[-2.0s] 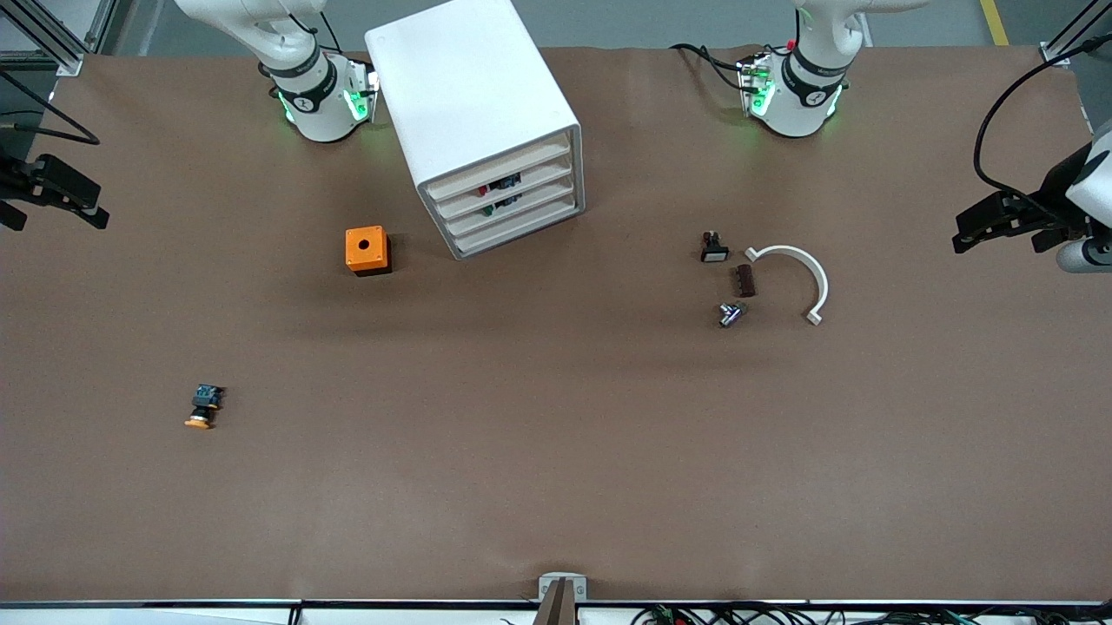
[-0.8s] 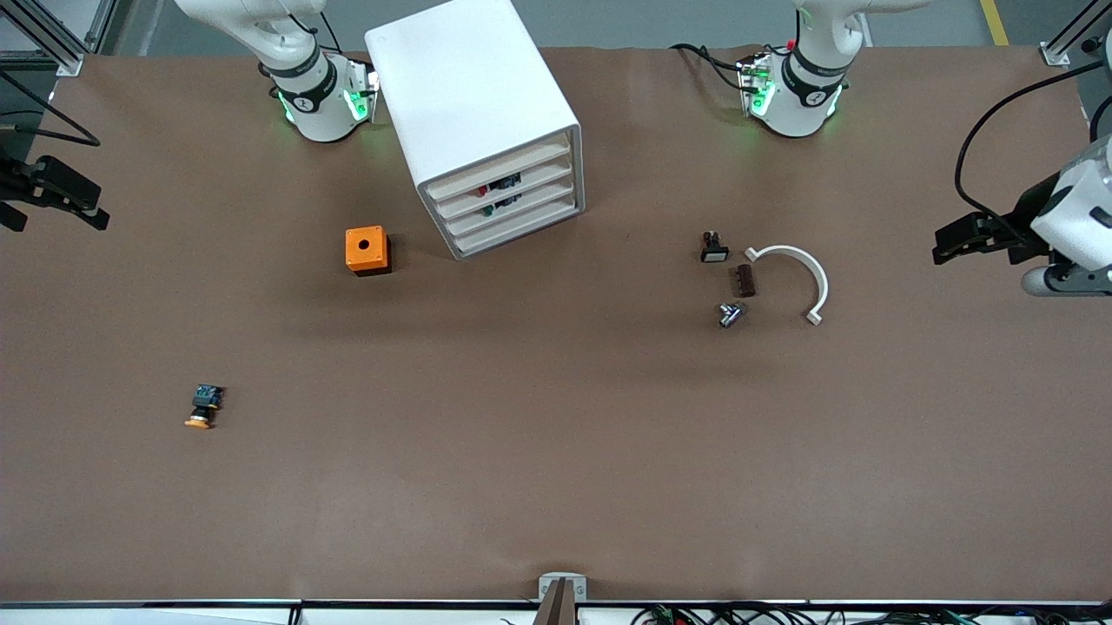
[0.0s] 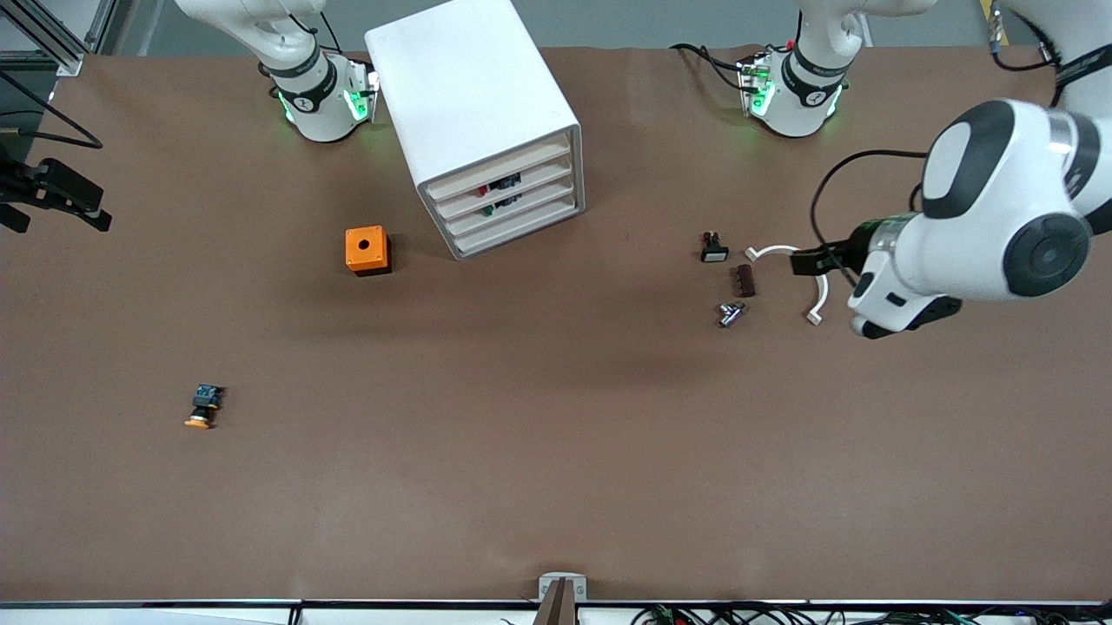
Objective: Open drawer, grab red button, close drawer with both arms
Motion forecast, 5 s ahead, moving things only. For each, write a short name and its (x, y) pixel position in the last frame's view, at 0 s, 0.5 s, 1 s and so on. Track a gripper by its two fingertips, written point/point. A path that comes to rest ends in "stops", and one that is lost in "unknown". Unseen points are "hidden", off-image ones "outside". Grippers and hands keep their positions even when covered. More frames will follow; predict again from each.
white drawer: (485, 149) (485, 149) (485, 149) (485, 149) (485, 149) (485, 149) (485, 149) (485, 149) (486, 152) (497, 173) (509, 197)
red push button: (499, 184) (499, 184) (499, 184) (499, 184) (499, 184) (499, 184) (499, 184) (499, 184) (500, 187) (513, 206) (525, 228)
robot's left gripper: (799, 257)/(855, 240) (706, 258)/(741, 213) (643, 244)/(661, 201) (599, 231)/(607, 194) (568, 204)/(572, 183) (555, 202)/(558, 182) (545, 185)/(546, 165) (541, 166)/(541, 158) (542, 164)/(542, 161) (554, 187)/(554, 184) (570, 215)/(570, 211)
robot's right gripper: (29, 226)/(105, 225) (29, 226)/(105, 225) (29, 226)/(105, 225) (35, 227)/(109, 226) (52, 223)/(121, 232) (88, 223)/(148, 241) (119, 219)/(170, 244) (145, 219)/(192, 248) (183, 220)/(223, 255) (250, 220)/(288, 261) (320, 226)/(353, 271)

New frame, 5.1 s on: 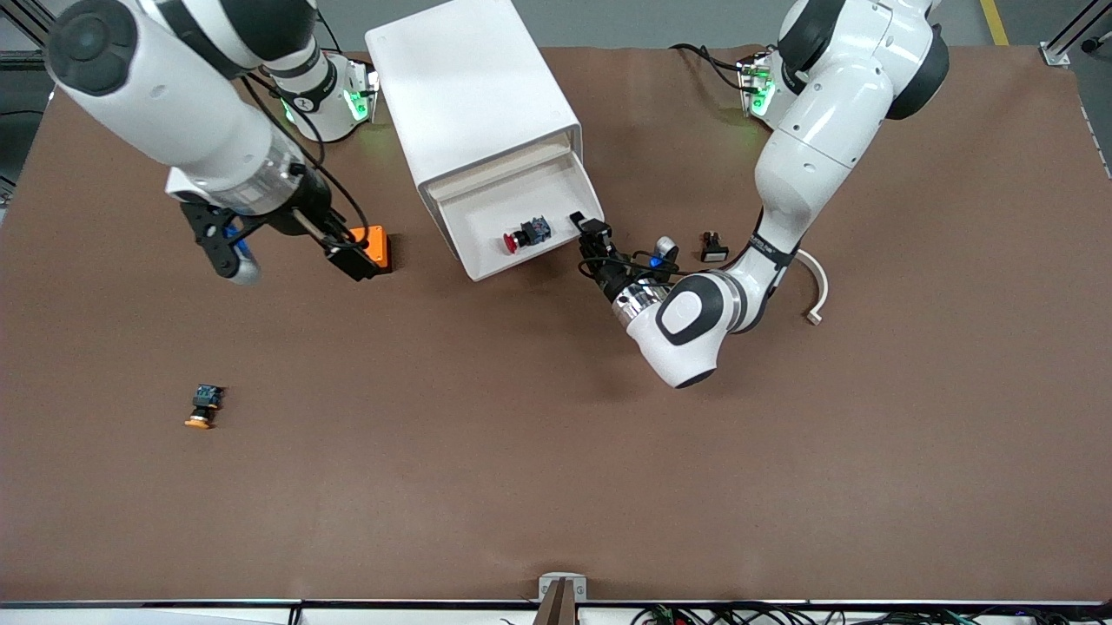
red push button: (528, 234) (529, 235) (530, 236) (530, 236) (530, 236) (529, 238) (529, 240) (525, 242) (469, 268) (382, 298) (308, 331)
robot's left gripper: (572, 218)/(572, 214) (573, 221)/(573, 216) (575, 234)/(577, 215) (577, 262)/(596, 224) (586, 288)/(616, 247) (610, 314)/(645, 274) (617, 343)/(656, 311) (620, 355)/(664, 327) (623, 363)/(667, 335) (596, 353)/(640, 327) (562, 317)/(607, 296)
robot's right gripper: (342, 226)/(375, 271) (435, 231)/(465, 276) (484, 240)/(511, 282) (503, 231)/(530, 270) (514, 222)/(541, 258) (515, 222)/(541, 255) (527, 230)/(539, 246) (523, 229)/(536, 245) (472, 253)/(486, 269) (371, 287)/(390, 300) (285, 317)/(307, 323)

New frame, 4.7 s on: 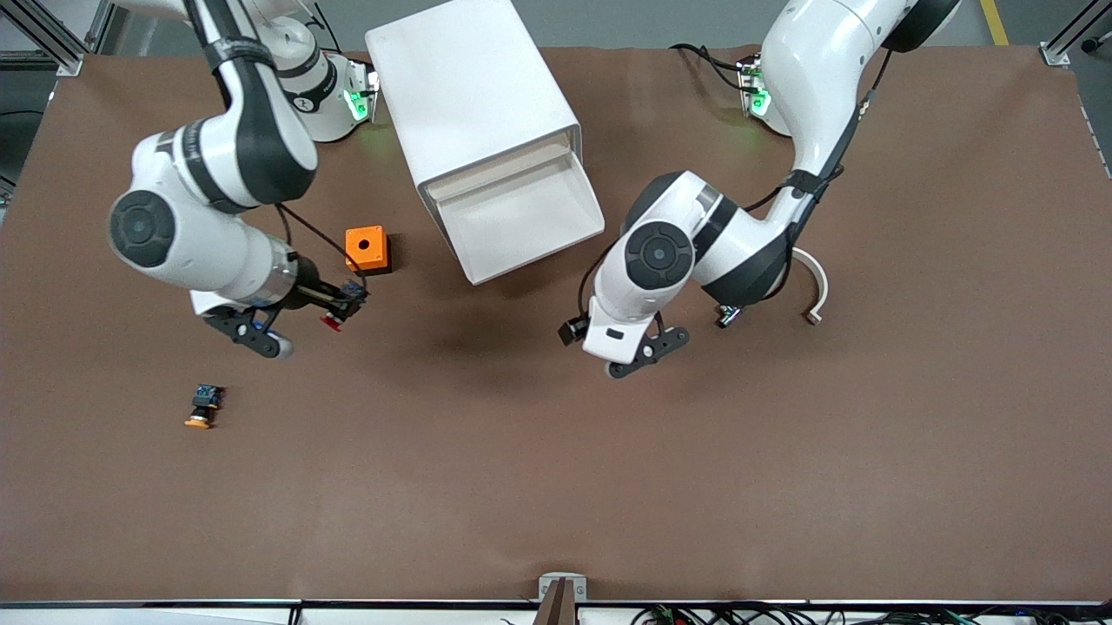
white drawer: (513, 203) (513, 203) (513, 203) (510, 199) (504, 189) (497, 176) (490, 161) (485, 149) stops
red push button: (344, 307) (281, 349) (241, 385) (236, 404) (240, 409) stops
robot's left gripper: (574, 334)/(620, 311) (555, 306)/(601, 287) (538, 281)/(584, 266) (532, 272)/(579, 258) (522, 257)/(568, 245) (509, 237)/(554, 225) (499, 218)/(544, 208) (493, 209)/(537, 197) (494, 208)/(537, 195) (496, 207)/(539, 194) (497, 222)/(541, 205)
robot's right gripper: (333, 296)/(353, 306) (255, 340)/(276, 344) (224, 383)/(245, 383) (219, 402)/(240, 401) (225, 407)/(245, 407) (216, 412)/(252, 413) (206, 411)/(252, 410) (176, 385)/(228, 381) (121, 320)/(181, 321) (71, 255)/(137, 256) (67, 241)/(134, 242)

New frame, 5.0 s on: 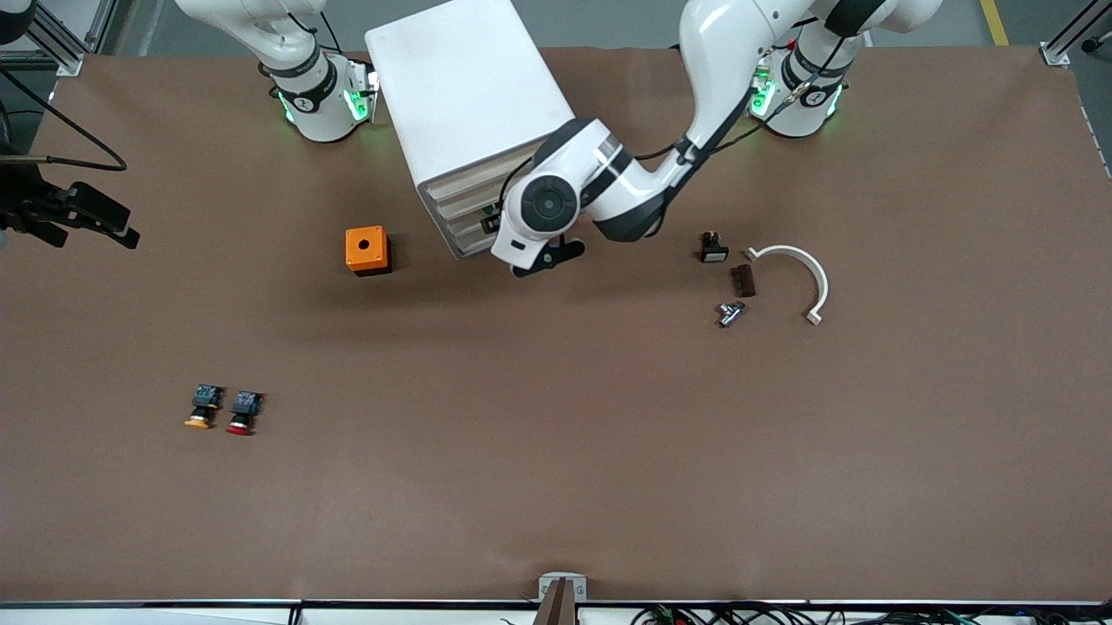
robot's left gripper: (497, 221)/(541, 204) (543, 280)/(586, 254) (602, 327)/(640, 293) (649, 349)/(685, 313) (743, 298)/(795, 276) (827, 267)/(884, 258) (887, 222)/(945, 219) (924, 223)/(988, 220) (949, 224)/(1017, 221) stops
robot's right gripper: (67, 241)/(134, 242) (60, 235)/(128, 237) (60, 233)/(128, 235) (51, 232)/(119, 236) (41, 231)/(112, 235) stops

